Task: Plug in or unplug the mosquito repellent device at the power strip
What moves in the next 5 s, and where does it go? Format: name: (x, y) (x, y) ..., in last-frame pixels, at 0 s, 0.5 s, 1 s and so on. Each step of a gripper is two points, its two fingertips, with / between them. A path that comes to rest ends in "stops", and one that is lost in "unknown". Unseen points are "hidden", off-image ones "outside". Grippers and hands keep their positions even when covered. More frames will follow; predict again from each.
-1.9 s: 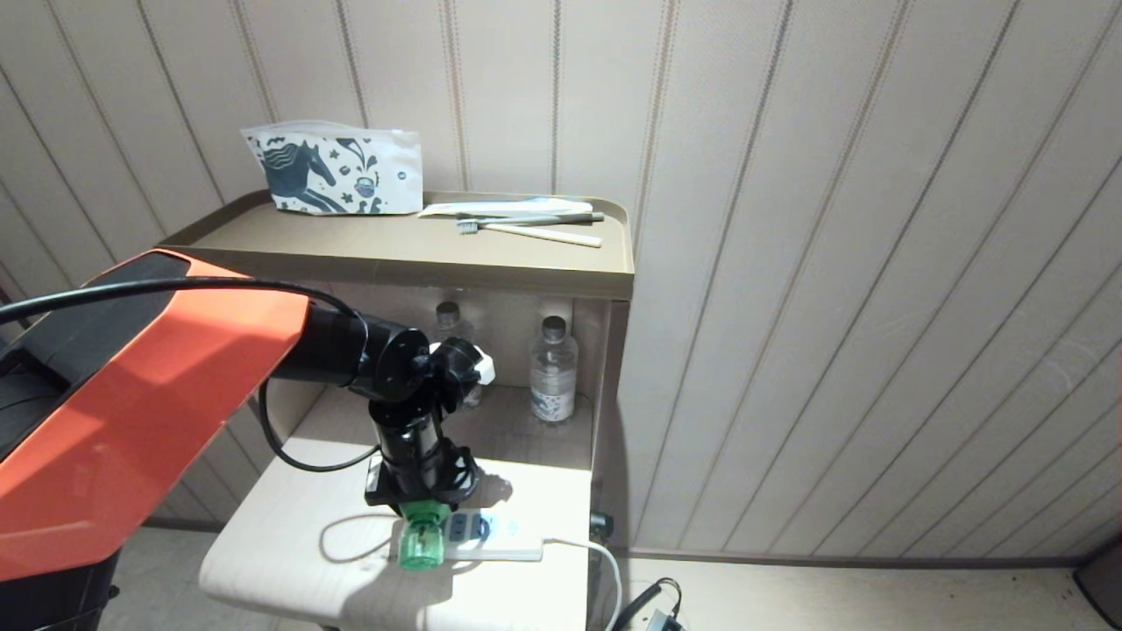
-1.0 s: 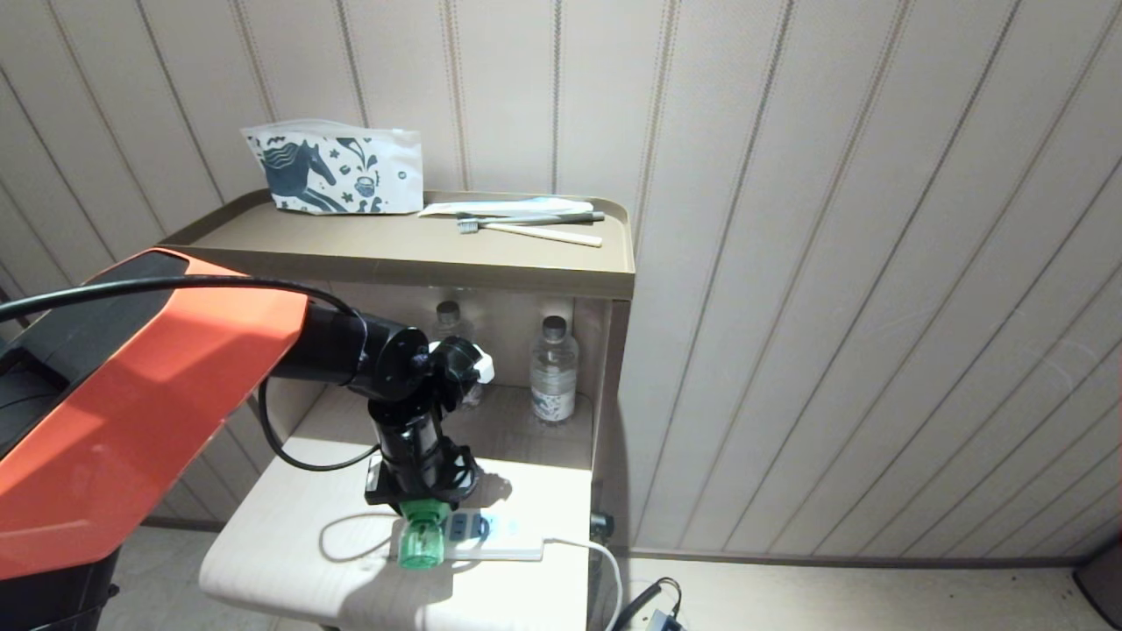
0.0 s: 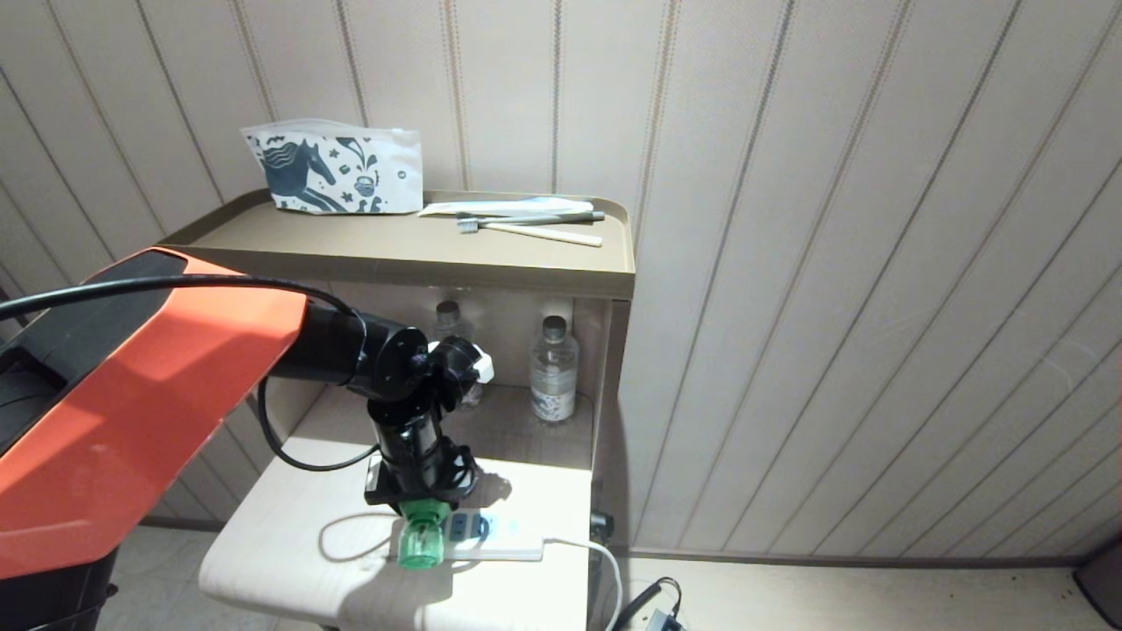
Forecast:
black robot gripper: (401, 515)/(452, 512) (398, 512)/(451, 508) (396, 512)/(451, 507) (390, 514)/(451, 504) (384, 515)/(452, 501) (384, 499)/(426, 485) (384, 482)/(400, 468) (289, 501)/(303, 485) outside outside outside

